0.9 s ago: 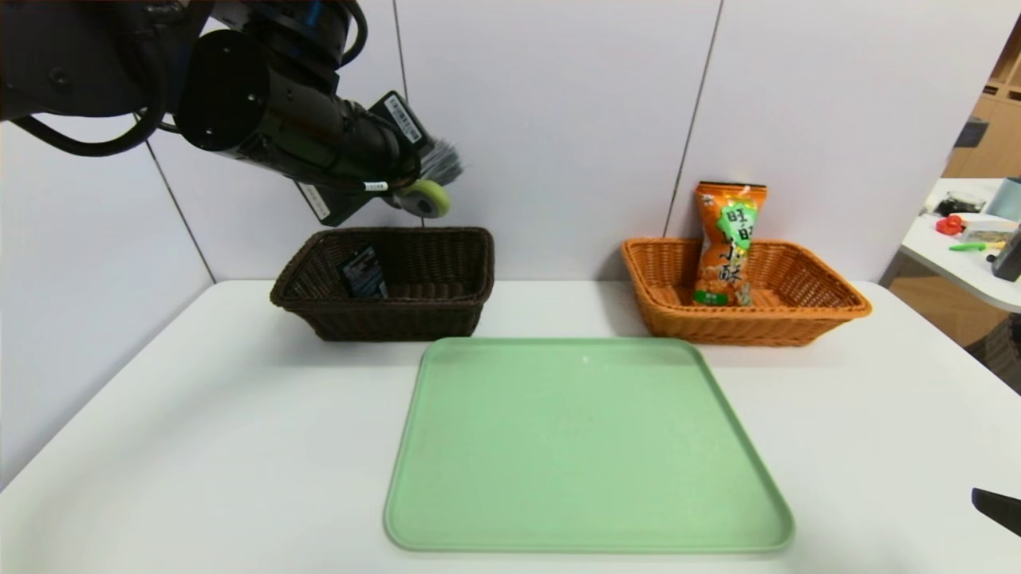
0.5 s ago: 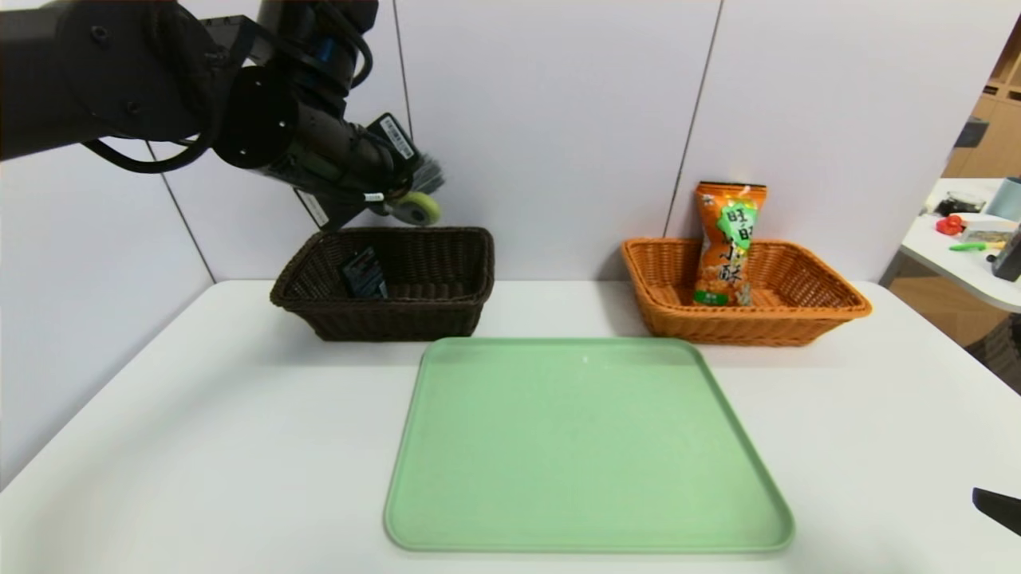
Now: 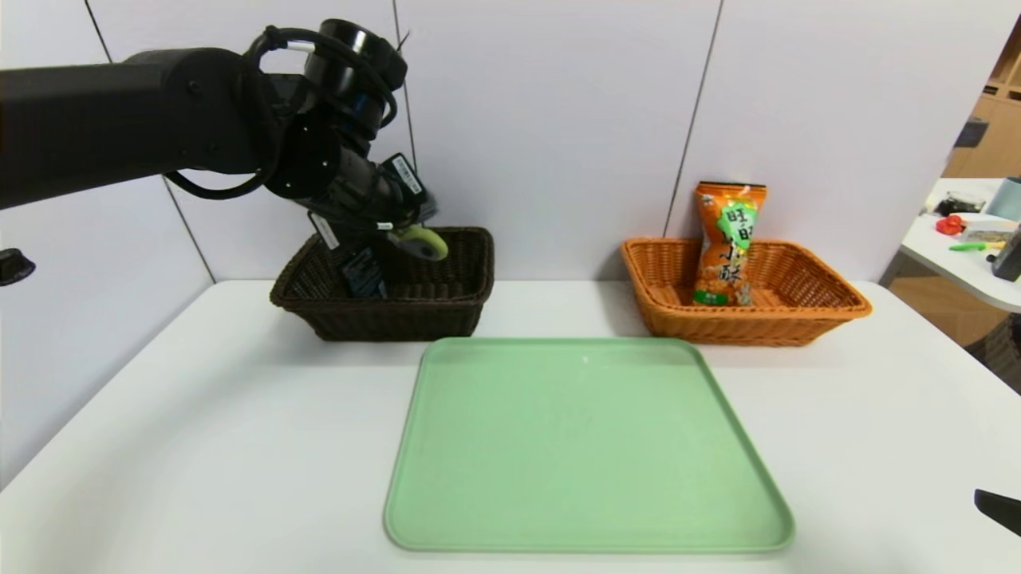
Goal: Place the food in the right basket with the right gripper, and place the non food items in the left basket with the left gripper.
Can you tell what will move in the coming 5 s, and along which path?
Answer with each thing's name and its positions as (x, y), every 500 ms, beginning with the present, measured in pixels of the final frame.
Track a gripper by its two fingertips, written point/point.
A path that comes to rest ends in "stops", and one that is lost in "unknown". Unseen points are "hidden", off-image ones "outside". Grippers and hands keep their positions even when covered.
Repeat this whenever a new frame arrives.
green-handled hairbrush: (415, 228) (410, 235) (405, 251) (405, 264) (413, 271) (421, 277) stops
robot's left gripper: (385, 227)/(395, 221) (382, 237)/(392, 231) (380, 238)/(390, 232) (357, 242)/(388, 224) (336, 239)/(389, 208) (192, 179)/(287, 145) outside/(113, 263) outside outside outside outside
robot's right gripper: (978, 498)/outside (974, 495)/outside (972, 497)/outside (970, 497)/outside (975, 496)/outside (1000, 462)/outside outside outside outside outside outside

